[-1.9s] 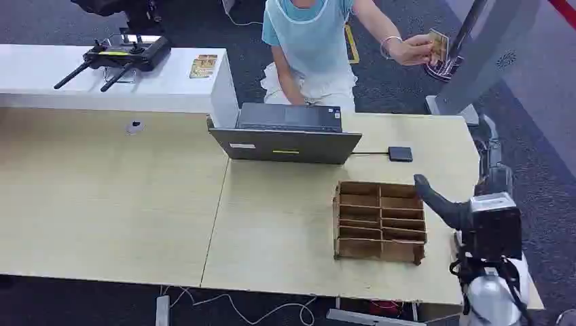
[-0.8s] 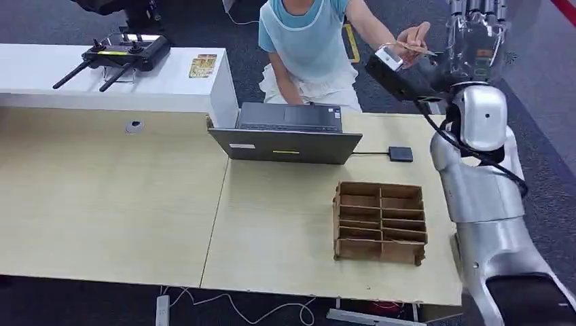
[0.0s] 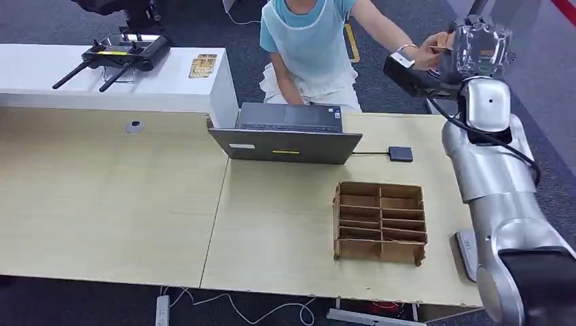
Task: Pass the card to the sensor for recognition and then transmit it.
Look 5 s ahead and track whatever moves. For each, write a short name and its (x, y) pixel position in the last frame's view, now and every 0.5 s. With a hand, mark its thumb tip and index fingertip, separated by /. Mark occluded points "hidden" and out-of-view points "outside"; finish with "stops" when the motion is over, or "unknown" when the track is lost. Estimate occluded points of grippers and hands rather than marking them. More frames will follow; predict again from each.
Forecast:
yellow printed card: (444, 49) (449, 46) (484, 47) (508, 62) (489, 109) (496, 150) (503, 191) (505, 219) (506, 235) (505, 246) (500, 246)
robot hand: (439, 59)/(453, 34) (443, 54)/(452, 42) (485, 54)/(495, 41) (520, 68)/(527, 57) (508, 110)/(515, 101) (514, 151)/(520, 142) (521, 192)/(524, 184) (524, 222)/(527, 214) (525, 237)/(528, 229) (523, 247)/(526, 239) (518, 246)/(521, 238)
human hand on the right: (439, 48)/(449, 35) (442, 49)/(448, 37) (365, 58)/(388, 35) (350, 110)/(355, 117) outside outside outside outside outside outside outside

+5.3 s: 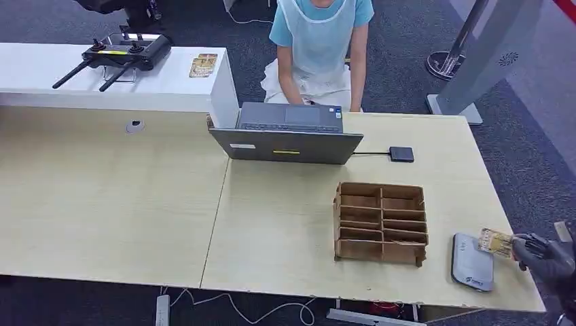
yellow printed card: (498, 243) (498, 239) (492, 247) (487, 255) (482, 260) (480, 258) (495, 227) (479, 176) (435, 124) (390, 72) (367, 59)
robot hand: (517, 243)/(518, 235) (515, 238)/(517, 231) (509, 245)/(510, 237) (504, 252)/(504, 244) (498, 256)/(499, 248) (495, 255)/(495, 246) (514, 224)/(514, 215) (498, 175)/(498, 164) (448, 127)/(450, 114) (398, 78)/(402, 63) (386, 59)/(396, 35)

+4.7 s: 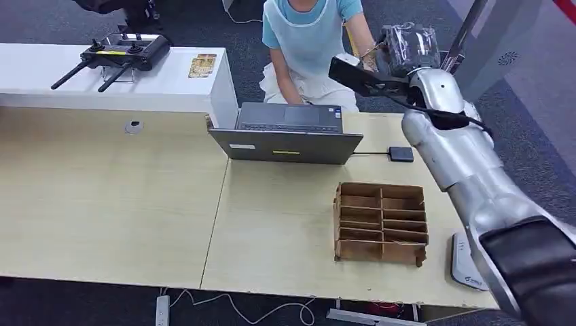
yellow printed card: (373, 51) (364, 64) (355, 77) (347, 89) hidden hidden hidden hidden hidden hidden hidden
robot hand: (378, 59)/(383, 43) (391, 59)/(404, 29) (405, 59)/(424, 14) (419, 59)/(445, 0) (445, 101)/(484, 48) (459, 175)/(500, 115) (443, 245)/(488, 183) (437, 271)/(489, 219) (423, 279)/(461, 227) (407, 285)/(426, 230) (404, 278)/(417, 224)
human hand on the right: (370, 57)/(378, 63) (360, 67)/(364, 73) (350, 77)/(350, 83) (339, 87)/(336, 94) outside outside outside outside outside outside outside

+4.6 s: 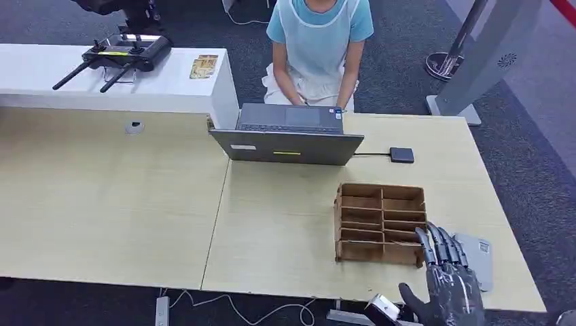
robot hand: (403, 286)/(419, 231) (404, 276)/(417, 222) (405, 266)/(415, 213) (415, 260)/(426, 209) (414, 259)/(426, 207) (408, 263)/(420, 211) (405, 263)/(416, 212) (405, 260)/(415, 211) (406, 257)/(415, 214) stops

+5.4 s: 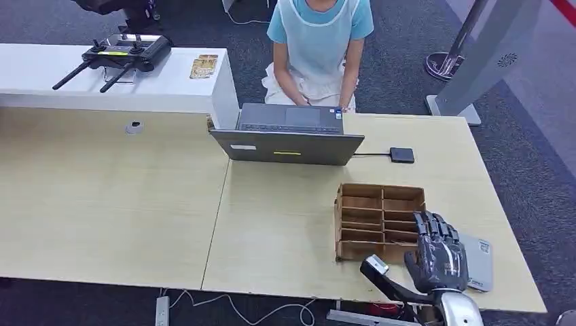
gold key card: (407, 244) (407, 244) (407, 244) (408, 243) (407, 239) (405, 233) (401, 206) (394, 153) (387, 99) (376, 59) hidden
robot hand: (408, 254)/(417, 213) (406, 253)/(416, 219) (407, 250)/(414, 231) (407, 247)/(412, 238) (405, 244)/(410, 235) (405, 238)/(409, 229) (405, 212)/(406, 202) (397, 158)/(398, 145) (390, 103)/(390, 89) (382, 64)/(382, 49) (378, 64)/(381, 50)
human hand on the right: outside outside outside outside outside outside outside outside (335, 83)/(331, 92) (347, 84)/(353, 91) (355, 77)/(359, 89)

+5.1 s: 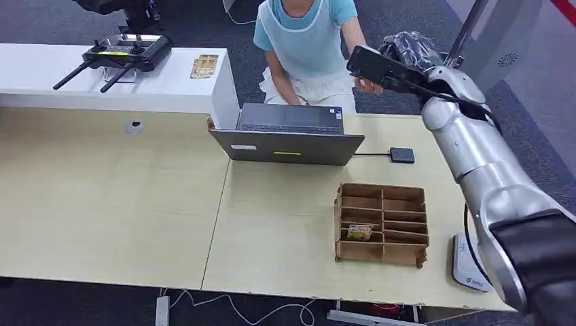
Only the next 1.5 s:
gold key card: hidden (362, 70) (350, 73) hidden
robot hand: (378, 66)/(382, 51) (380, 69)/(383, 51) (388, 62)/(405, 16) (408, 110)/(445, 50)
human hand on the right: (356, 76)/(359, 88) (356, 74)/(359, 86) (346, 73)/(341, 80) outside

